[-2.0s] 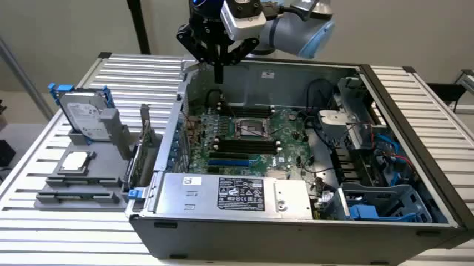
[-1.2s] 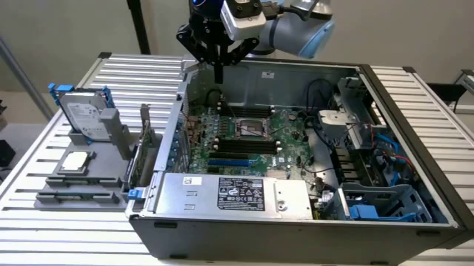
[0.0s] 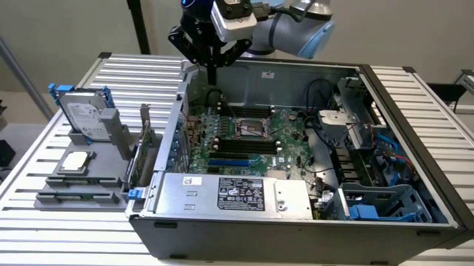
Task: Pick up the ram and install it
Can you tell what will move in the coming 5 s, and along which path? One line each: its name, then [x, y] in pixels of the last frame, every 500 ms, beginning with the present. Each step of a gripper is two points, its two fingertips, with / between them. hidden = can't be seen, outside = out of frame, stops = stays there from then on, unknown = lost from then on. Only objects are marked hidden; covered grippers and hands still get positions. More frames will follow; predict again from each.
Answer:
gripper: [213, 81]/[213, 81] [203, 83]/[202, 83] [192, 85]/[192, 85] [181, 86]/[181, 86] [170, 88]/[170, 88] [159, 90]/[158, 90] [147, 92]/[147, 92] [135, 93]/[134, 93] [123, 95]/[122, 95] [110, 97]/[110, 97] [98, 99]/[97, 99]

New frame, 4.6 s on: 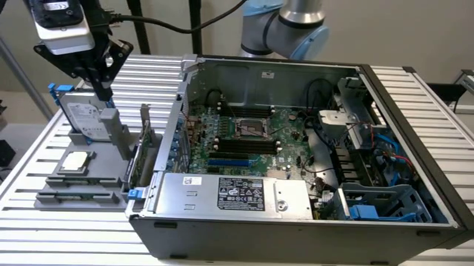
gripper: [108, 97]/[107, 97] [95, 99]/[95, 99] [82, 101]/[82, 101] [69, 103]/[68, 103] [55, 105]/[54, 105] [43, 108]/[42, 107] stops

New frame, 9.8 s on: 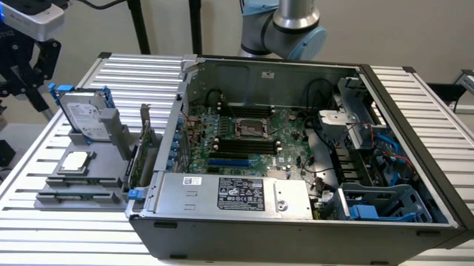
gripper: [42, 107]/[42, 107] [42, 108]/[42, 108] [42, 108]/[41, 108] [42, 108]/[41, 109] [41, 109]/[41, 109] [41, 109]/[41, 109] [41, 110]/[41, 110] [40, 111]/[40, 111] [38, 114]/[38, 114] [38, 116]/[38, 116] [39, 117]/[35, 121]

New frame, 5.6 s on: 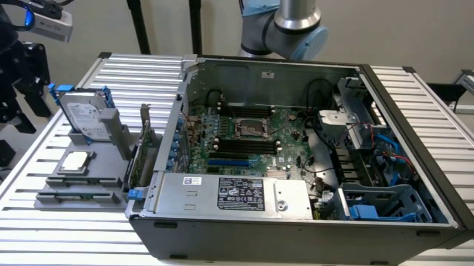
gripper: [44, 115]/[30, 130] [47, 120]/[34, 136] [50, 126]/[37, 141] [51, 132]/[38, 147] [53, 138]/[40, 154] [54, 144]/[42, 160] [56, 151]/[44, 167] [58, 156]/[47, 173] [61, 160]/[50, 176] [64, 163]/[53, 180] [67, 167]/[56, 183]

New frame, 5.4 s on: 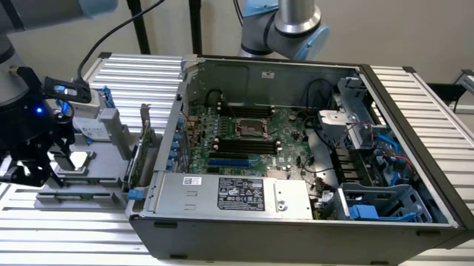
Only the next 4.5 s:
gripper: [69, 169]/[58, 185] [71, 172]/[61, 188] [73, 175]/[63, 191] [75, 178]/[66, 194] [77, 181]/[68, 196] [78, 183]/[70, 199] [79, 185]/[71, 201] [80, 185]/[72, 200] stops

